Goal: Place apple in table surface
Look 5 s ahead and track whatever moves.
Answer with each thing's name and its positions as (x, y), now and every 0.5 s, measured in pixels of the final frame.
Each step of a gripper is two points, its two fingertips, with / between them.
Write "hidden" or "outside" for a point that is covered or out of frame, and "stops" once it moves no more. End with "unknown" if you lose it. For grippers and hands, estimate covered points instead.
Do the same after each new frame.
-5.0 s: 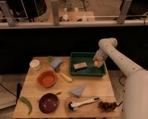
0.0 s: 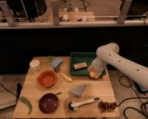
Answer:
red and yellow apple: (93, 74) (93, 76) (93, 78) (93, 79) (93, 80) (93, 82) (92, 83) (93, 86) (93, 87) (93, 87) (92, 89)
robot's right gripper: (92, 74)/(91, 74) (92, 77)/(91, 76) (93, 79)/(92, 78) (92, 80)/(92, 79) (92, 81)/(91, 80) (92, 81)/(91, 81) (92, 83)/(91, 83) (92, 87)/(91, 86) (96, 90)/(88, 85) (100, 91)/(85, 83) (99, 91)/(85, 84)

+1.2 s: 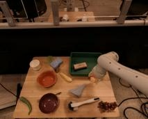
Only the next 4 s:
red and yellow apple: (93, 79) (93, 79) (93, 81) (93, 82) (93, 84) (93, 86) (93, 87) (93, 88) (91, 89)
robot's right gripper: (92, 79)/(91, 79) (92, 80)/(91, 79) (92, 81)/(91, 80) (92, 82)/(91, 81) (92, 85)/(91, 84) (93, 88)/(90, 86) (98, 91)/(87, 84) (100, 91)/(85, 83) (99, 91)/(85, 84)

